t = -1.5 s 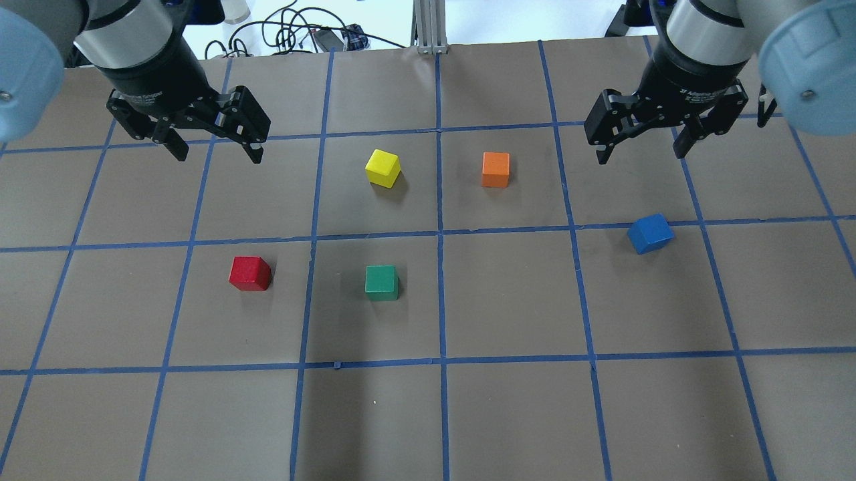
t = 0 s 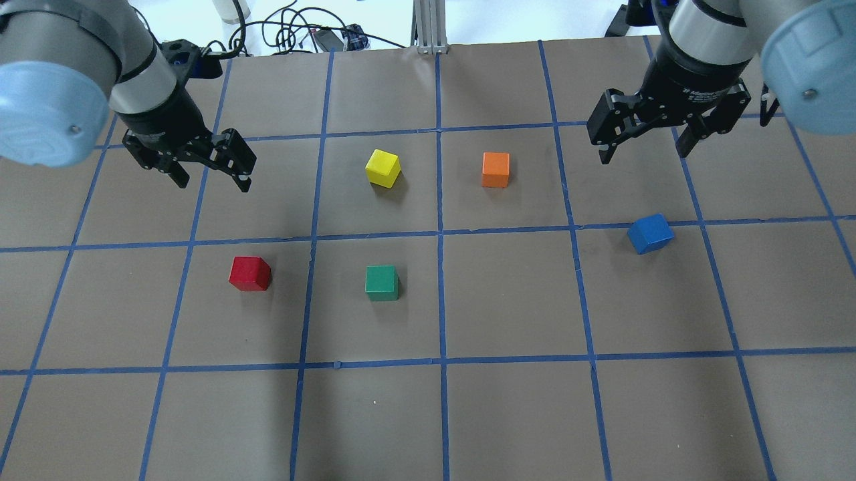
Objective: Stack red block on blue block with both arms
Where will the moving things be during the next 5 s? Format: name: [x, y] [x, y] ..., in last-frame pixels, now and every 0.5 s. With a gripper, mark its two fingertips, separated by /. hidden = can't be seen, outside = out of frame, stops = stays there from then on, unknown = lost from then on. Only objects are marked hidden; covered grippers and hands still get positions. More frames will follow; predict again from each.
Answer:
red block: [250, 274] [250, 274] [250, 274] [250, 274] [259, 267] [288, 253] [348, 241] [409, 230] [430, 224] stops
robot's left gripper: [189, 185]/[246, 188] [197, 226]/[246, 229] [206, 259]/[252, 259] [231, 267]/[274, 270] [243, 261]/[269, 263] [282, 230]/[309, 232] [370, 211]/[398, 212] [411, 220]/[438, 221] [416, 212]/[445, 213] [353, 174]/[403, 177] [233, 170]/[292, 178]
robot's right gripper: [606, 158]/[676, 152] [620, 159]/[692, 150] [620, 159]/[693, 150] [620, 158]/[692, 150] [621, 160]/[693, 151] [621, 160]/[693, 151] [620, 158]/[692, 149] [619, 158]/[691, 150] [616, 160]/[688, 152] [599, 165]/[668, 159] [540, 161]/[601, 157]

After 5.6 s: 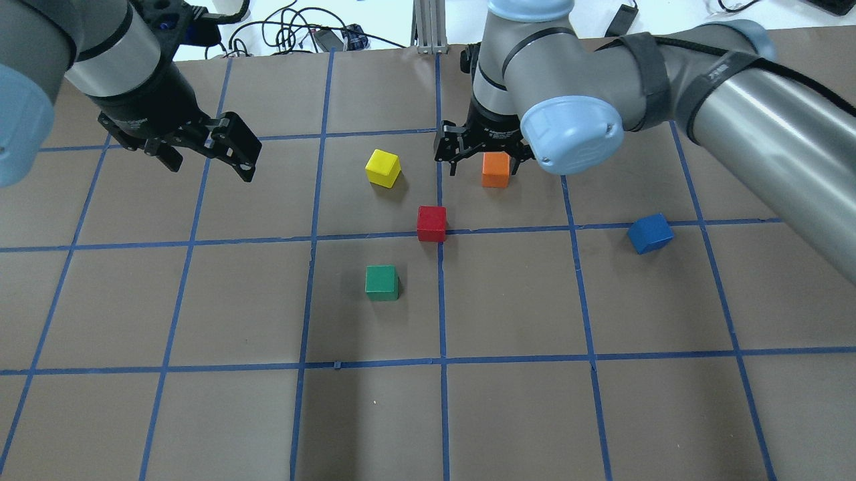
red block: [431, 223] [431, 223] [430, 224] [430, 227] [430, 230] [444, 218] [482, 184] [580, 169] [648, 186] [659, 198] [667, 208]
robot's right gripper: [454, 171]/[509, 170] [418, 187]/[470, 191] [415, 201]/[463, 206] [416, 209]/[459, 214] [417, 224]/[451, 227] [418, 226]/[446, 229] [467, 185]/[497, 189] [565, 170]/[598, 172] [634, 190]/[665, 188] [653, 205]/[682, 199] [652, 214]/[680, 207]

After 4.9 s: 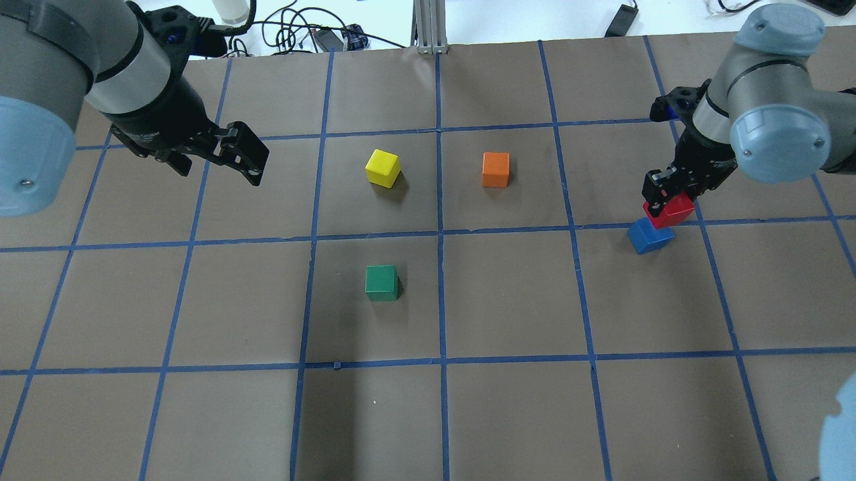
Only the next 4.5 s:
robot's right gripper: [654, 212]/[681, 205] [649, 216]/[676, 209] [647, 220]/[674, 213] [645, 221]/[676, 213] [645, 213]/[692, 201] [668, 181]/[726, 174] [651, 161]/[720, 157] [581, 177]/[651, 173] [577, 183]/[649, 179] [584, 182]/[657, 178]

